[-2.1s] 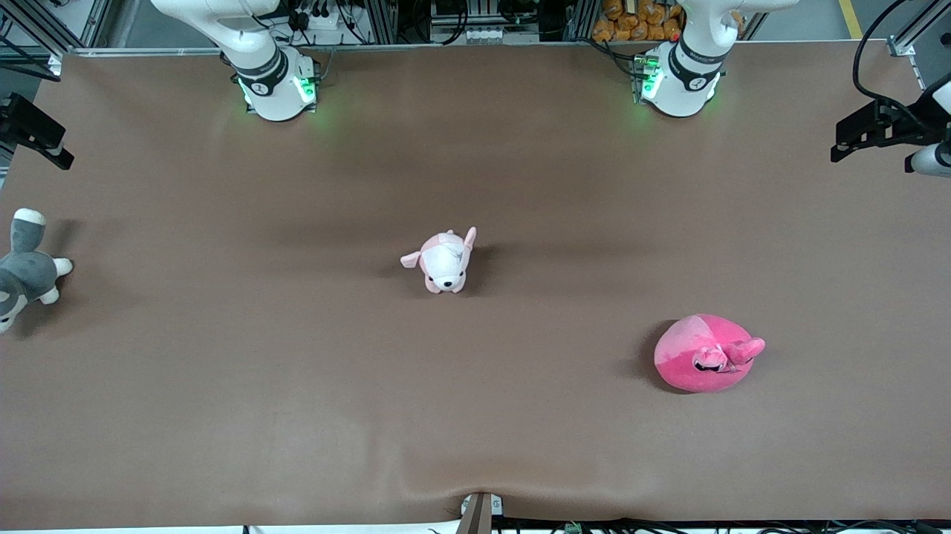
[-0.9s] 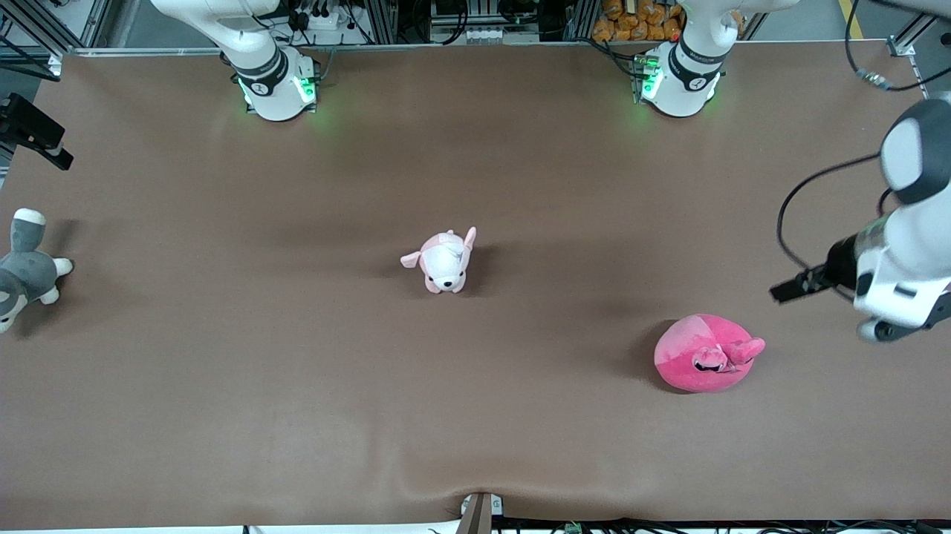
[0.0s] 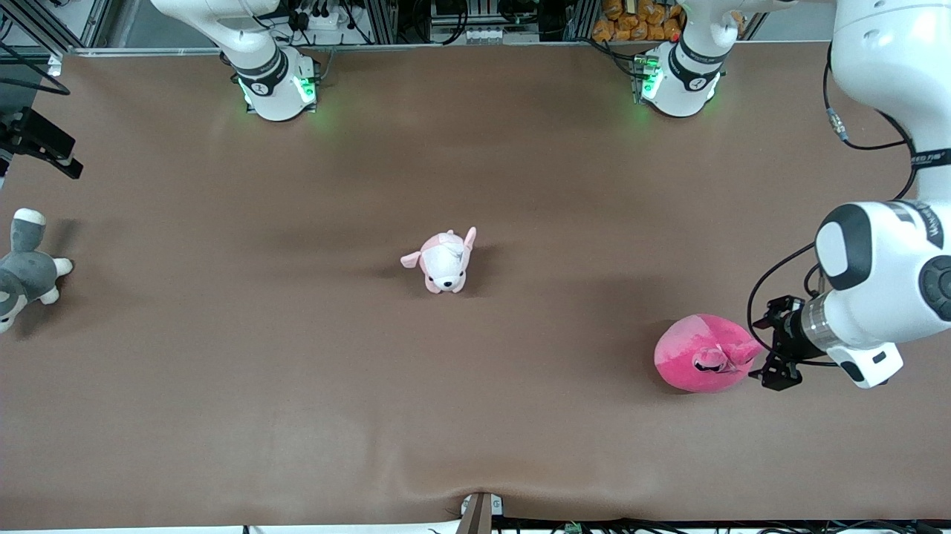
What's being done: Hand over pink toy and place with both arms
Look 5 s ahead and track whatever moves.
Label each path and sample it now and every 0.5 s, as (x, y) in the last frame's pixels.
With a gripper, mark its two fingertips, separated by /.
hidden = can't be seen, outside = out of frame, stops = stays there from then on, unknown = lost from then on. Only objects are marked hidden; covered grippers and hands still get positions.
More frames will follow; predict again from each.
bright pink round plush toy: (706, 353) (706, 353) (706, 356) (710, 359) (629, 313) (512, 267) (428, 250) (409, 264) (409, 263) (408, 264) (366, 265)
robot's left gripper: (756, 373)/(759, 327) (758, 375)/(755, 334) (755, 361)/(755, 352) (765, 352)/(764, 346) (686, 297)/(685, 290) (534, 234)/(534, 228) (448, 226)/(448, 221) (425, 241)/(425, 236) (421, 242)/(422, 237) (421, 241)/(421, 236) (426, 255)/(430, 231)
robot's right gripper: (8, 171)/(77, 173) (53, 207)/(115, 209) (69, 217)/(128, 220) (138, 204)/(178, 227) (209, 211)/(229, 250) (271, 212)/(284, 258) (338, 205)/(344, 259) (348, 198)/(348, 254) (372, 201)/(375, 237) (368, 219)/(369, 229) (340, 232)/(340, 239)

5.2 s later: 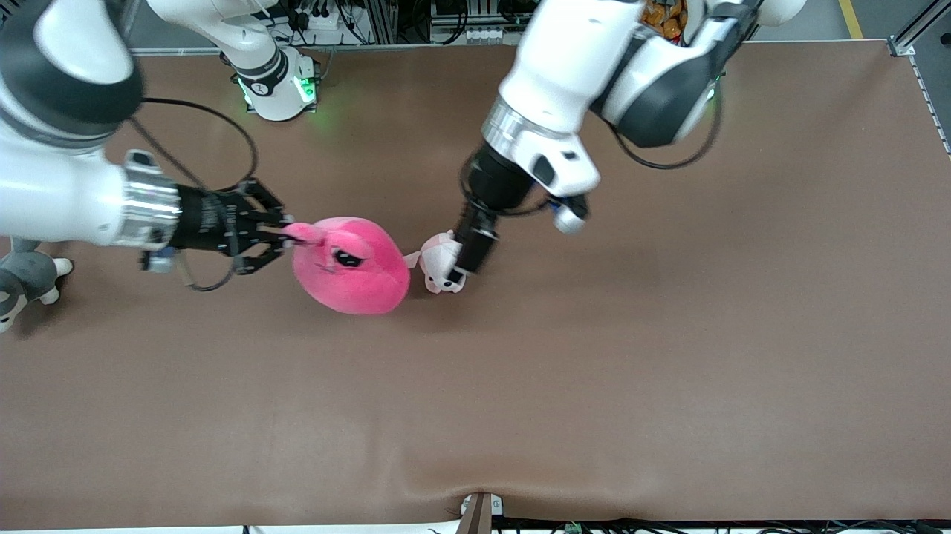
bright pink round plush toy: (349, 266) (230, 271) (197, 271) (228, 276) stops
robot's left gripper: (456, 278)/(460, 241) (605, 324)/(613, 276) (727, 294)/(744, 249) (796, 236)/(831, 204) (819, 193)/(877, 186) (814, 173)/(880, 178) stops
robot's right gripper: (307, 231)/(307, 238) (179, 236)/(178, 243) (148, 245)/(149, 251) (183, 259)/(184, 264) (165, 250)/(179, 273) (135, 252)/(162, 288) (109, 246)/(151, 276) outside/(43, 185) (42, 187)/(100, 186) (55, 178)/(115, 176) (26, 171)/(94, 170)

